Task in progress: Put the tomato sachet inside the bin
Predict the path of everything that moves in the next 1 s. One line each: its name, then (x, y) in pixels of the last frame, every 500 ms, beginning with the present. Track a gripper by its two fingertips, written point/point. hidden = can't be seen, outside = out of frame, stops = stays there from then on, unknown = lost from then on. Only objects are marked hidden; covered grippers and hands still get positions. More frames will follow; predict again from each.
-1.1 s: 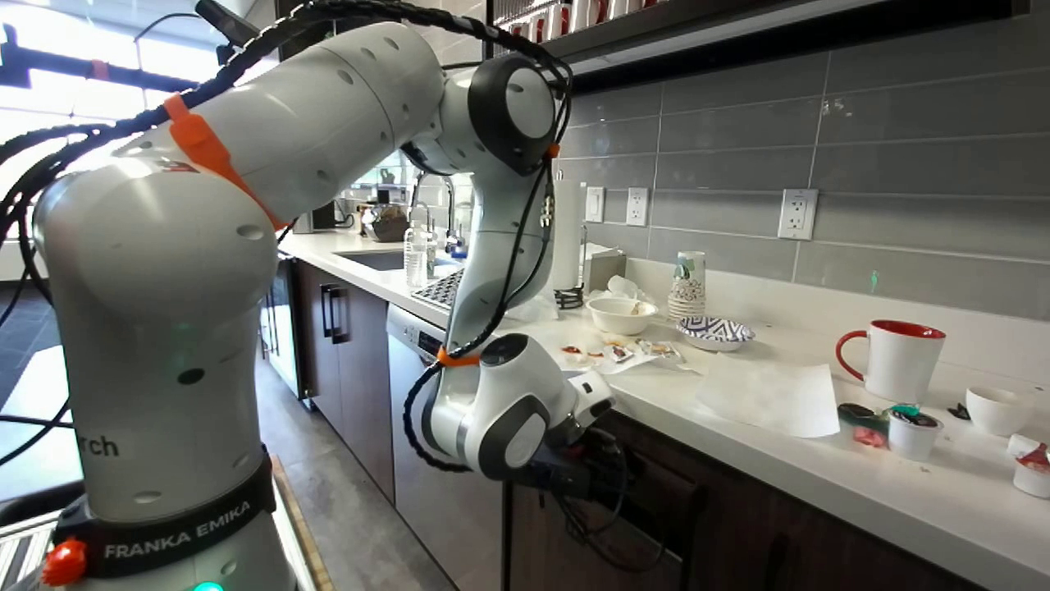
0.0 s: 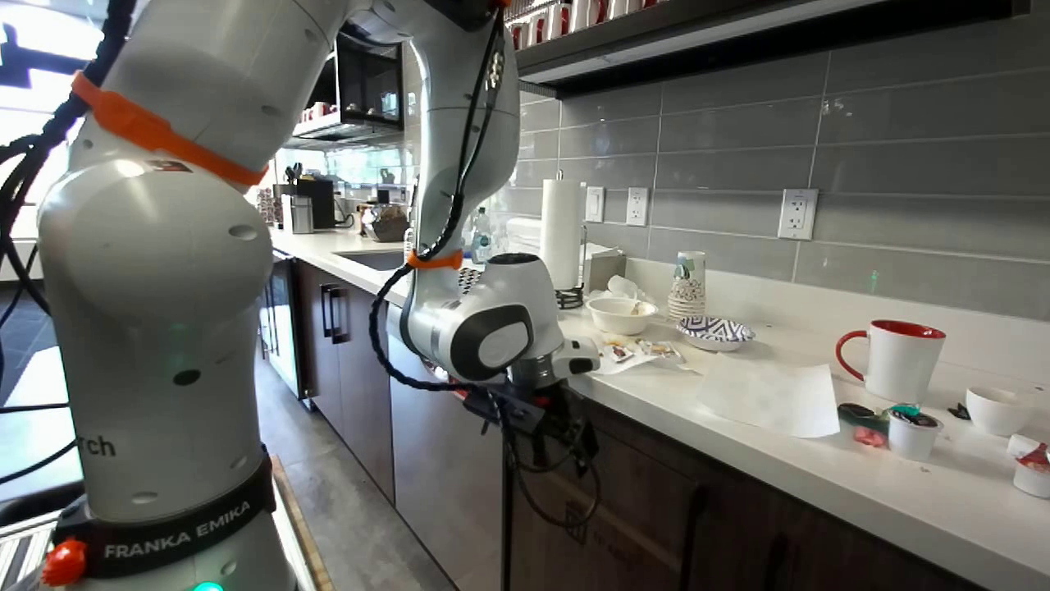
gripper: (579, 469)/(538, 449) (555, 436)/(517, 415) (558, 381)/(521, 366)

